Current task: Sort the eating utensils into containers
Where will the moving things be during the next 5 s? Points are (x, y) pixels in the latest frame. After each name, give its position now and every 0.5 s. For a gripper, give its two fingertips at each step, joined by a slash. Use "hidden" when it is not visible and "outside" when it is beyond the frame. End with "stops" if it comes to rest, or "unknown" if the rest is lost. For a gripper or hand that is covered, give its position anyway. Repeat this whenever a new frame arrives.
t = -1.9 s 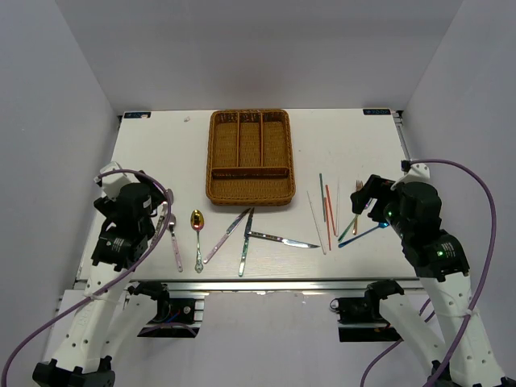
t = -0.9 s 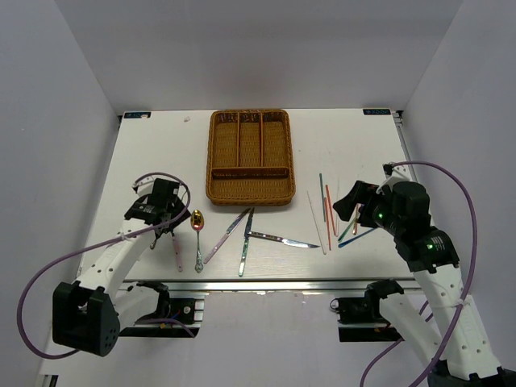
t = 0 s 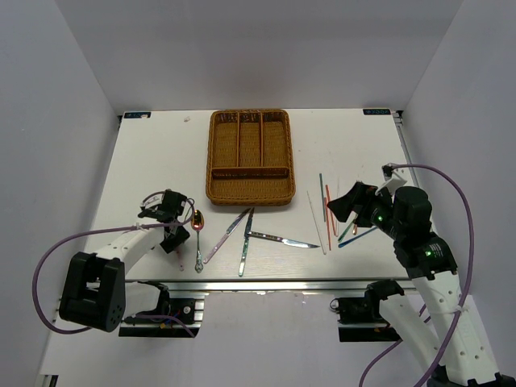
pink-handled spoon: (175, 242) (186, 239) (180, 205) (207, 164) (222, 140) stops
dark-handled spoon: hidden hidden hidden hidden (149, 218) (149, 218) (149, 218) (150, 218) (156, 218) (164, 213) (177, 151)
robot's left gripper: (174, 248)/(183, 241) (185, 241)/(187, 240) (180, 209)/(183, 208) (219, 139)/(222, 139) (219, 138)/(228, 139) (177, 131)/(203, 131) (136, 190)/(162, 185) (142, 221)/(165, 219) (148, 221)/(162, 218) (162, 214)/(162, 214) (171, 157)/(172, 157)
robot's right gripper: (329, 202)/(350, 205) (330, 200)/(350, 203) (330, 196)/(350, 200) (324, 194)/(345, 198) (322, 194)/(342, 196) (319, 193)/(339, 195) (306, 211)/(323, 207) (304, 211)/(321, 207) (305, 210)/(321, 206) stops

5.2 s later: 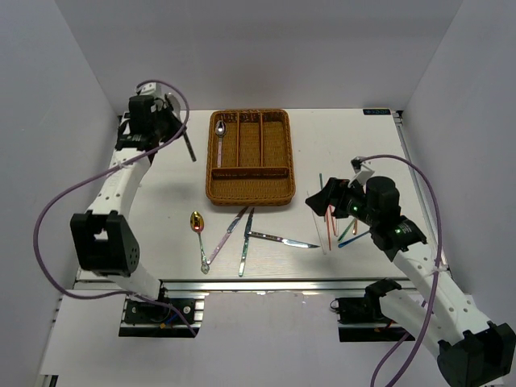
dark-handled spoon: (181, 126) (216, 126) (231, 143) stops
ornate gold spoon: (200, 239) (200, 239) (200, 239) (200, 239) (200, 239) (200, 239) (200, 239) (198, 234) (196, 231) hidden (224, 134)
robot's left gripper: (183, 128)/(184, 128) (217, 126)/(217, 125) (220, 126)/(234, 122) (190, 147)/(215, 138) (186, 215)/(212, 205) (187, 233)/(208, 224) (191, 244)/(205, 238) (200, 238)/(200, 238) (198, 208)/(198, 208) (221, 113)/(221, 113) (221, 124)/(227, 124)
robot's right gripper: (307, 199)/(326, 199) (311, 199)/(331, 201) (310, 200)/(331, 202) (310, 200)/(331, 201) (311, 201)/(332, 202) (311, 205)/(332, 206) (309, 206)/(330, 207) (309, 208)/(329, 210) stops

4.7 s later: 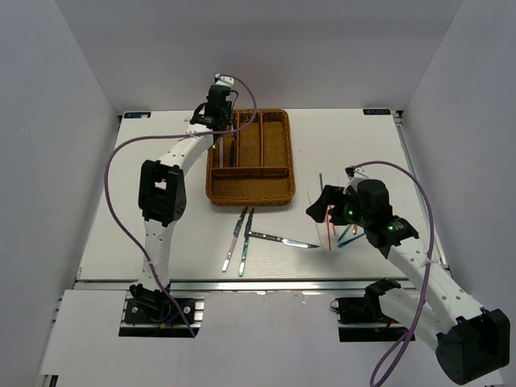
ornate gold spoon: (219, 124) (227, 142) stops
robot's left gripper: (220, 115)/(220, 115) (213, 125)/(233, 126) (160, 134)/(186, 120) (145, 209)/(172, 198) (153, 202)/(181, 193) (158, 202)/(186, 195) (161, 203)/(189, 195) (164, 204)/(191, 197) stops
robot's right gripper: (307, 210)/(328, 211) (299, 212)/(319, 213) (250, 220)/(271, 219) (253, 222)/(279, 222) (280, 214)/(304, 211) (338, 191)/(362, 198) (346, 205)/(358, 210) (348, 211)/(357, 215) (348, 215)/(356, 219) (349, 217)/(355, 219) (353, 216)/(353, 216)

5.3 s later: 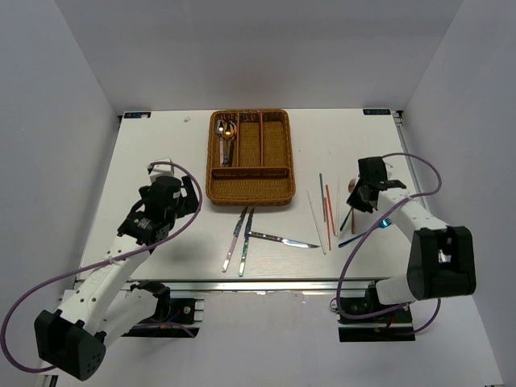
iridescent green fork: (354, 206) (316, 163) (285, 150) (274, 146) stops
copper fork: (352, 206) (350, 205) (350, 205) (350, 205) (350, 205) (348, 201) (342, 189) (286, 133) (272, 141) stops
robot's right gripper: (353, 205)/(353, 205) (290, 141)/(290, 141) (273, 142)/(278, 142) (287, 144)/(308, 144) (334, 199)/(346, 200) (345, 204)/(353, 205) (346, 197)/(346, 197) (281, 126)/(281, 126) (267, 126)/(283, 128) (333, 134)/(359, 144) (368, 209)/(383, 223)

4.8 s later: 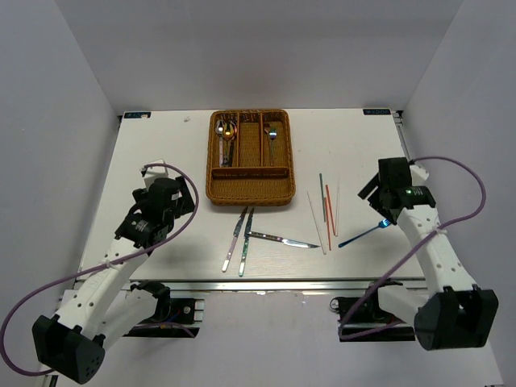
blue fork: (368, 231) (368, 231) (368, 231) (365, 227) (310, 158) (277, 128) (276, 140) (276, 144) stops
white chopstick: (338, 206) (338, 206) (338, 206) (338, 206) (338, 206) (338, 206) (338, 206) (338, 206) (337, 206) (338, 206) (341, 192)
robot's left gripper: (158, 206)/(186, 198) (162, 206)/(190, 199) (165, 206)/(193, 199) (165, 206)/(193, 200) (166, 204)/(194, 199) (166, 204)/(194, 199) (167, 205)/(195, 200) (168, 206)/(195, 201) (168, 207)/(196, 202) (169, 207)/(197, 202) (216, 188)/(237, 181)
robot's right gripper: (367, 197)/(387, 214) (368, 216)/(380, 229) (368, 226)/(372, 230) (369, 225)/(369, 225) (304, 129)/(304, 129) (277, 124)/(277, 124) (292, 126)/(312, 129) (333, 187)/(343, 188) (334, 199)/(340, 200) (336, 204)/(337, 204) (339, 185)/(339, 185)

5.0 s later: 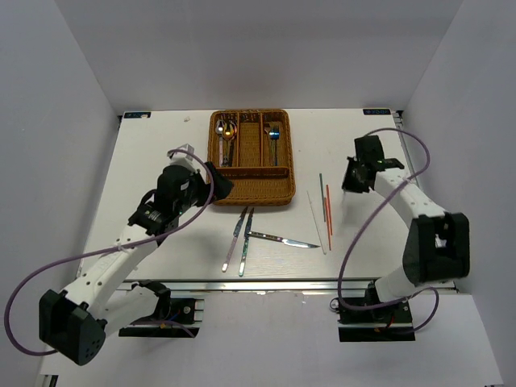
white chopstick: (343, 192) (274, 194) (261, 187) (253, 137) (247, 142) stops
white chopstick: (316, 223) (316, 223) (316, 223) (316, 223) (316, 223) (316, 223) (312, 224) (300, 208) (286, 191) (272, 162) (258, 134)
robot's left gripper: (211, 190)/(233, 184) (261, 179)/(275, 178) (266, 173)/(266, 173) (254, 108)/(254, 108) (239, 123)/(253, 124) (219, 119)/(244, 115) (205, 151)/(231, 145) (234, 174)/(257, 170) (276, 183)/(289, 180) (290, 177)/(290, 177) (249, 108)/(249, 108)
robot's right gripper: (345, 189)/(345, 189) (274, 193)/(274, 193) (262, 197)/(267, 196) (305, 176)/(321, 179) (308, 187)/(326, 190) (305, 213)/(315, 212) (314, 231)/(323, 230) (317, 229)/(317, 229) (288, 203)/(288, 203) (277, 204)/(287, 202) (303, 193)/(327, 194)

